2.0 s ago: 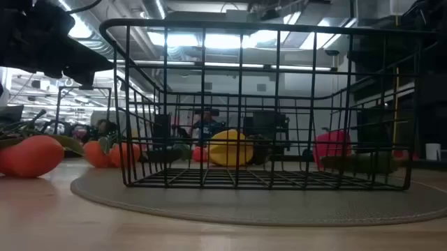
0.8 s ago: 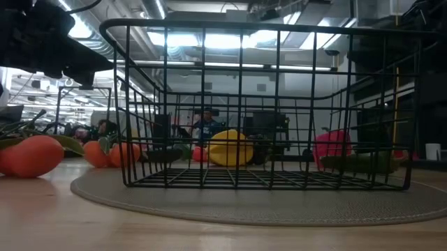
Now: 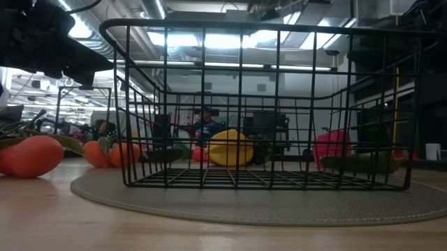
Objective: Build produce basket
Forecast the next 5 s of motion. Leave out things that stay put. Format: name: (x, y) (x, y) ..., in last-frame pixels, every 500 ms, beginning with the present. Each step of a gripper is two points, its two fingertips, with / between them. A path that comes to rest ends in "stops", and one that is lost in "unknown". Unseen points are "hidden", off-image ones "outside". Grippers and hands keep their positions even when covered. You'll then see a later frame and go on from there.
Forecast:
red bell pepper: (332, 149) (332, 149) (332, 149) (332, 149) (332, 149) (332, 149) (332, 149) (332, 149) (332, 149) (332, 149) (315, 125)
robot's right gripper: (351, 47)/(340, 59) (351, 47)/(340, 59) outside/(351, 18) outside/(354, 12) (335, 39)/(334, 58) (325, 84)/(335, 90) (323, 115)/(334, 114) (314, 131)/(324, 129) (313, 132)/(322, 130) (318, 133)/(323, 132) (321, 133)/(321, 133)

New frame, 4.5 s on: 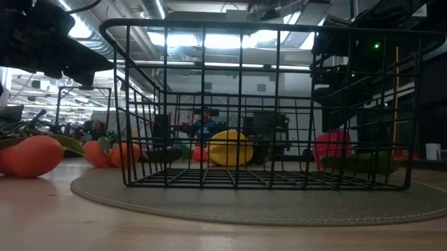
red bell pepper: (332, 149) (315, 125) (297, 100) (283, 81) hidden (321, 1) (319, 33) (314, 87) (309, 141) (309, 145) (309, 148)
robot's right gripper: (318, 133)/(323, 132) (321, 133)/(321, 133) (312, 109)/(312, 109) (275, 43)/(275, 43) outside outside outside (305, 2)/(303, 4) outside/(300, 5) (303, 23)/(302, 30) (365, 85)/(365, 89)

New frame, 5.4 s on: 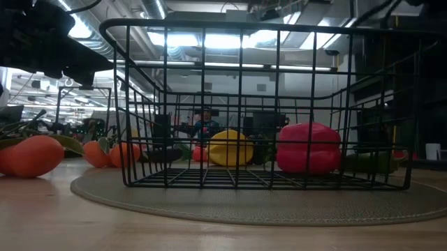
dark green cucumber: (361, 163) (360, 163) (358, 163) (329, 128) (300, 93) hidden hidden hidden hidden (316, 46) (320, 48)
robot's right gripper: (387, 123)/(385, 127) (388, 157)/(390, 161) (382, 159)/(384, 161) (372, 155)/(372, 156) (325, 91)/(325, 91) (298, 49)/(298, 49) (302, 3)/(302, 3) outside outside outside/(308, 1) outside/(308, 1)

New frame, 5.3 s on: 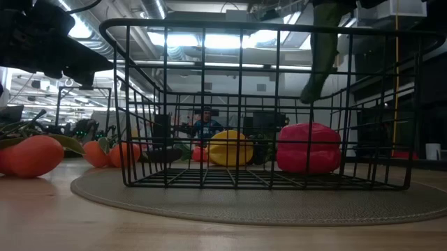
dark green cucumber: (323, 50) (319, 96) (315, 165) stops
robot's right gripper: outside outside outside/(277, 0) outside outside outside/(443, 51) outside outside outside outside outside

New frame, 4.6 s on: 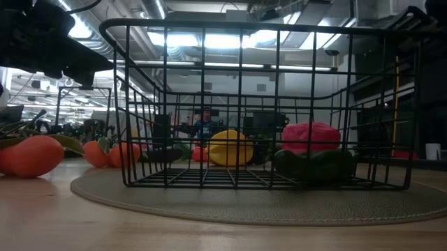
green pear: hidden hidden (439, 93) hidden (206, 1) (207, 6) (208, 13) (210, 17) (216, 18) (187, 136) (185, 137)
robot's right gripper: outside outside outside outside outside outside (219, 6)/(219, 6) outside outside outside outside/(227, 7)

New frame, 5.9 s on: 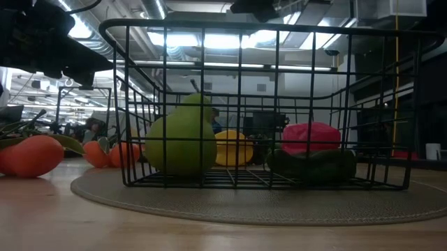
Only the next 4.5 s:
robot's left gripper: (111, 66)/(105, 62) (109, 66)/(103, 61) (111, 29)/(105, 23) (106, 53)/(99, 47) (63, 79)/(55, 72) (61, 98)/(52, 94) (64, 98)/(57, 94) (29, 95)/(18, 87) outside outside
robot's right gripper: (234, 2)/(230, 13) outside/(213, 4) outside/(217, 5) outside/(246, 12) (271, 9)/(267, 23) outside/(273, 13) outside/(274, 14) (294, 5)/(289, 22) (292, 1)/(291, 19) outside/(299, 8)

